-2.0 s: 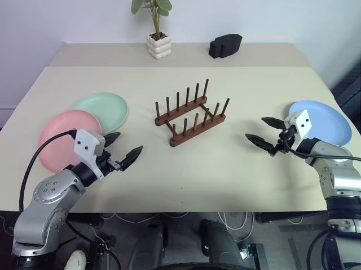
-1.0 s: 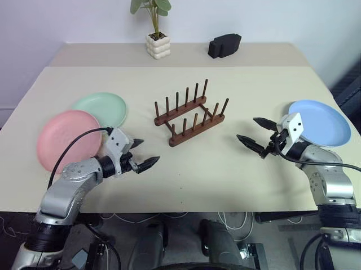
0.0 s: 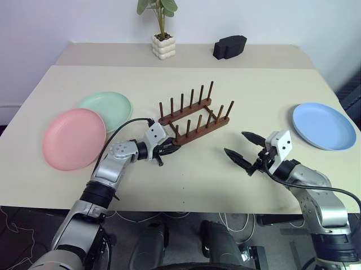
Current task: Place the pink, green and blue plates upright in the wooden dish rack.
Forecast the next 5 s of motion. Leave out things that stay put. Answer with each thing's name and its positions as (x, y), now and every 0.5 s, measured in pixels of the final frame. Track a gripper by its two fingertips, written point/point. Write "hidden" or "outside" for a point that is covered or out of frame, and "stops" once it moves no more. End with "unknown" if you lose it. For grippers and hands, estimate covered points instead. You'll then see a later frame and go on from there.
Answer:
wooden dish rack: (195, 117) (210, 129) (219, 136) (219, 136) (217, 128) (214, 125) stops
pink plate: (70, 141) (70, 141) (70, 141) (70, 141) (70, 141) (70, 141) (70, 141) (70, 141) (69, 135) (65, 106) (102, 75)
left gripper: (181, 146)/(175, 139) (187, 155)/(184, 143) (189, 163)/(185, 145) (191, 170)/(190, 168) (197, 152)/(196, 151) (187, 150)/(186, 148) (128, 131)/(119, 124) (48, 136)/(44, 141) (51, 147)/(49, 150) (33, 117)/(30, 119) (63, 77)/(60, 79)
right gripper: (224, 148)/(241, 132) (235, 163)/(253, 147) (247, 168)/(260, 157) (247, 164)/(249, 163) (239, 148)/(240, 147) (236, 154)/(237, 151) (225, 137)/(227, 136) (203, 140)/(204, 138) (197, 142)/(199, 139) (194, 138)/(197, 126) (177, 125)/(180, 115)

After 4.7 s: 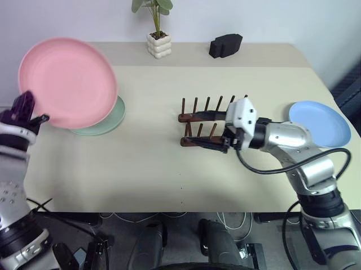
pink plate: (68, 83) (125, 70) (169, 60) (176, 54) (211, 42) (243, 50) (252, 75) (253, 86) (253, 94) (251, 100) (250, 102)
left gripper: (29, 91)/(26, 93) (86, 67)/(82, 69) (131, 49)/(127, 50) (121, 37)/(108, 42) (128, 52)/(103, 55) (161, 120)/(140, 108) (171, 143)/(153, 127) (173, 146)/(155, 130) (173, 145)/(155, 130) (168, 138)/(149, 124) (131, 118)/(114, 112)
right gripper: (185, 139)/(191, 115) (171, 116)/(174, 115) (160, 99)/(160, 114) (168, 94)/(171, 101) (202, 77)/(207, 79) (241, 67)/(248, 65) (256, 74)/(261, 73) (259, 80)/(264, 80) (275, 74)/(280, 74) (309, 53)/(315, 54) (283, 60)/(297, 54)

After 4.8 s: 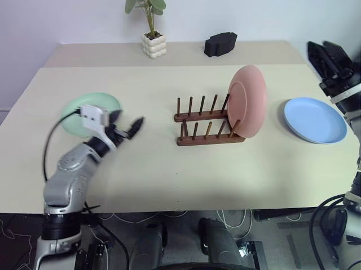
green plate: (94, 113) (96, 112) (97, 111) (105, 93) (154, 45) (172, 54) (172, 55) (185, 42) (201, 56) (216, 71) (225, 85)
left gripper: (143, 118)/(122, 110) (113, 118)/(101, 116) (82, 119)/(81, 123) (77, 94)/(74, 97) (116, 27)/(112, 29) (137, 31)/(130, 33) (128, 27)/(108, 29) (86, 27)/(54, 31) (118, 72)/(92, 68) (150, 118)/(130, 104) (170, 146)/(154, 127)
right gripper: (309, 42)/(324, 41) (245, 88)/(256, 75) (180, 135)/(188, 108) (181, 129)/(190, 104) (178, 81)/(171, 108) (169, 94)/(170, 106) (170, 93)/(171, 100) (180, 76)/(179, 80) (197, 78)/(198, 80) (214, 79)/(218, 80) (225, 82)/(231, 81)

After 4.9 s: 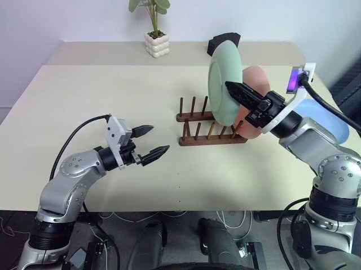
green plate: (226, 83) (225, 90) (224, 98) (223, 103) stops
blue plate: (319, 123) (319, 123) (319, 123) (319, 123) (319, 123) (319, 123) (301, 104) (254, 56) (208, 8) (193, 56) (192, 85)
left gripper: (169, 146)/(153, 127) (171, 147)/(155, 128) (173, 148)/(157, 129) (175, 150)/(160, 129) (176, 151)/(161, 131) (178, 152)/(163, 132) (175, 152)/(160, 131) (168, 147)/(152, 128) (161, 143)/(144, 124) stops
right gripper: (225, 82)/(230, 82) (225, 81)/(234, 80) (224, 80)/(237, 78) (228, 77)/(245, 71) (258, 98)/(266, 97) (287, 120)/(288, 123) (282, 110)/(284, 113) (240, 65)/(250, 63) (198, 19)/(216, 13) (193, 45)/(202, 44) (192, 68)/(198, 68)

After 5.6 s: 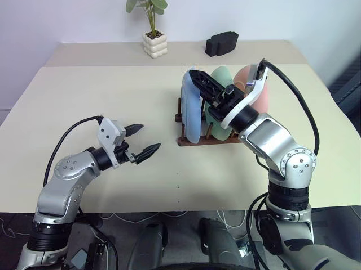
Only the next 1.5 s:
left gripper: (161, 143)/(144, 125) (163, 144)/(146, 126) (163, 145)/(146, 127) (154, 141)/(135, 126)
right gripper: (189, 70)/(196, 70) (192, 66)/(201, 65) (215, 60)/(225, 59) (284, 97)/(305, 97)

